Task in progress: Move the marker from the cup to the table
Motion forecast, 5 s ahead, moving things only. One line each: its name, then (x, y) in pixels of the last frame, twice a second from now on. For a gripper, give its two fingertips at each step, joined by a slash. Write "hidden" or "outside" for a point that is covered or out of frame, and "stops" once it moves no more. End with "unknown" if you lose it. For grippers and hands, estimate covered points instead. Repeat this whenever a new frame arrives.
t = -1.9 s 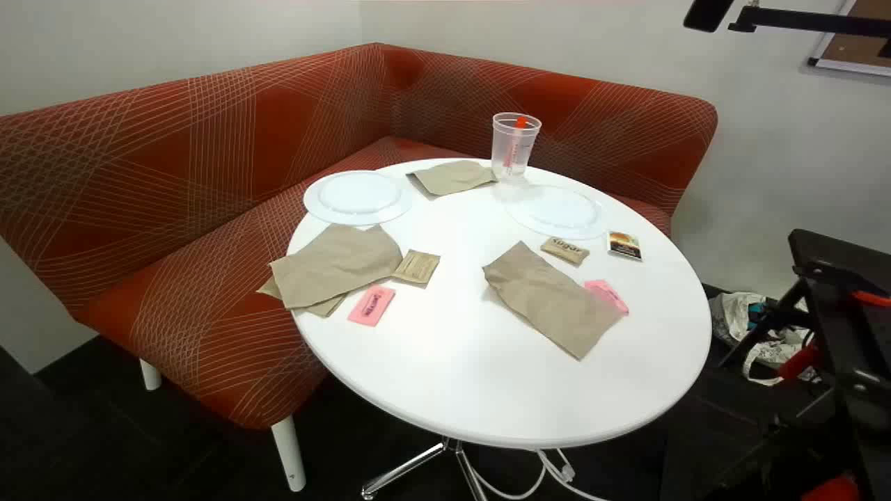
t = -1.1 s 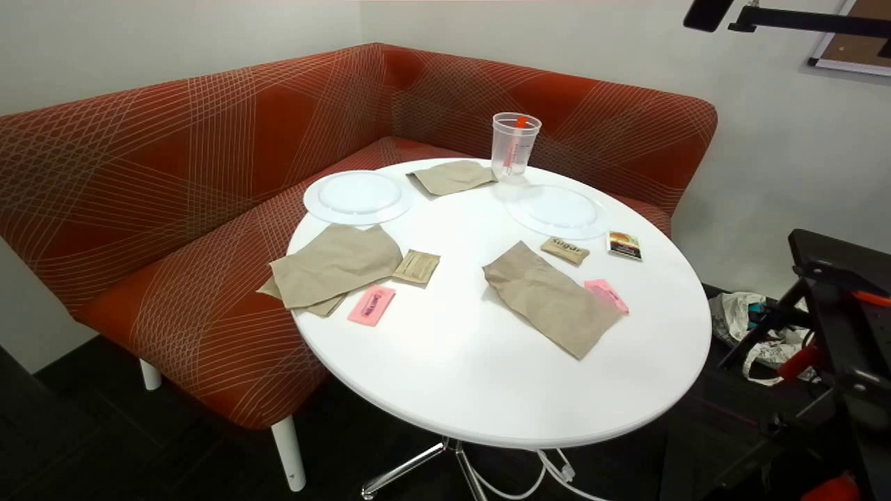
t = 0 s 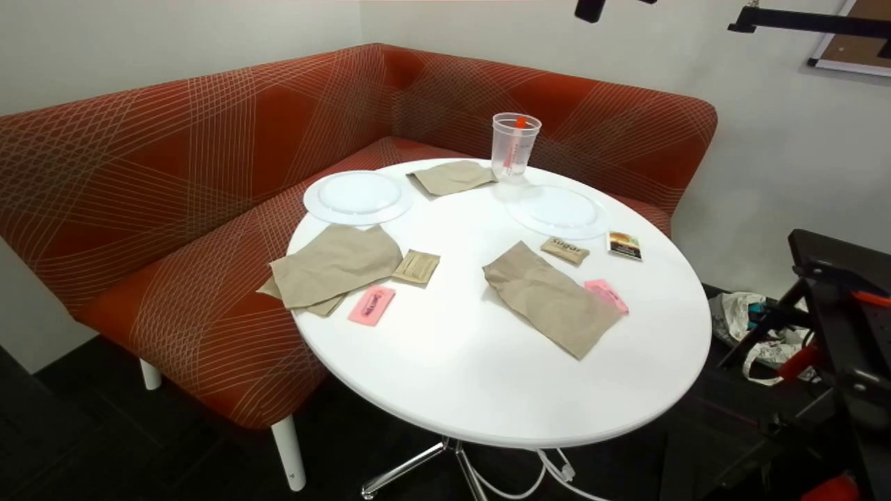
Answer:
gripper: outside/(588, 15) (588, 28)/(519, 34) (586, 21)/(517, 18) (594, 23)/(529, 18) (588, 23)/(527, 12) (569, 52)/(517, 43) (560, 71)/(510, 66) (557, 79)/(509, 72) (554, 96)/(513, 88) (541, 102)/(526, 99) (540, 111)/(522, 108)

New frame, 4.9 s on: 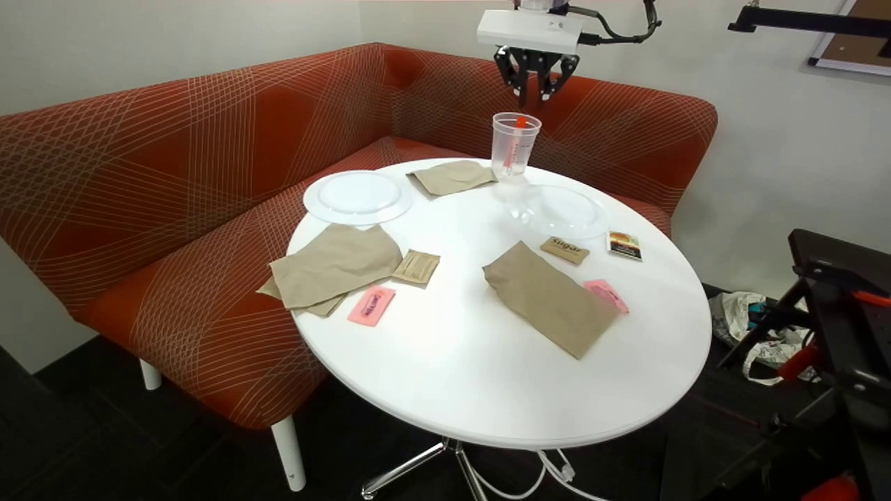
gripper: (540, 107)/(523, 105) (539, 118)/(522, 116) (539, 121)/(518, 118) (535, 121)/(514, 117) (534, 121)/(513, 117) (526, 115)/(505, 110) (516, 108)/(495, 103) (520, 113)/(501, 109) (526, 118)/(507, 114) (527, 126)/(509, 122) (521, 129)/(512, 128)

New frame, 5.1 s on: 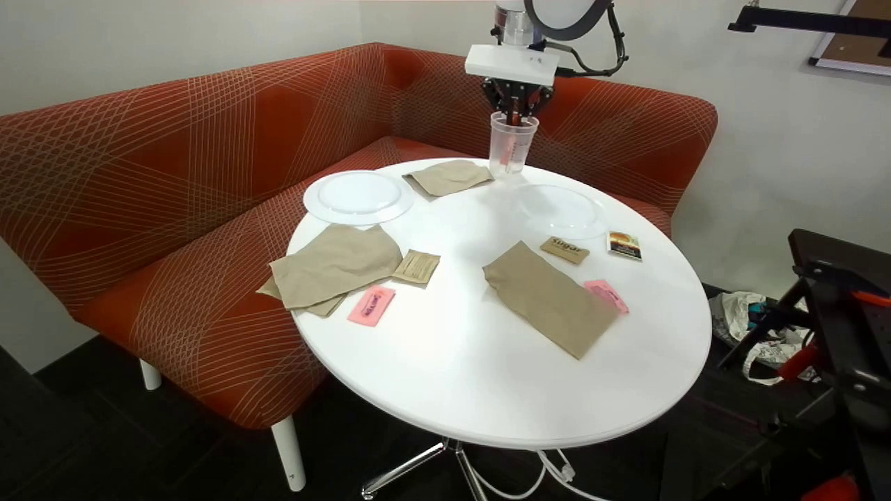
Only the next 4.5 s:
red and white marker: (510, 143) (506, 132) (508, 93) (511, 51) (506, 66) (498, 108) (494, 167) (498, 215) (496, 240) (491, 255)
gripper: (519, 129)/(511, 127) (515, 118)/(507, 116) (512, 75)/(504, 73) (522, 28)/(513, 26) (519, 33)/(509, 31) (504, 85)/(493, 84) (496, 151)/(485, 151) (501, 191)/(490, 192) (499, 214)/(484, 216) (505, 195)/(457, 203)

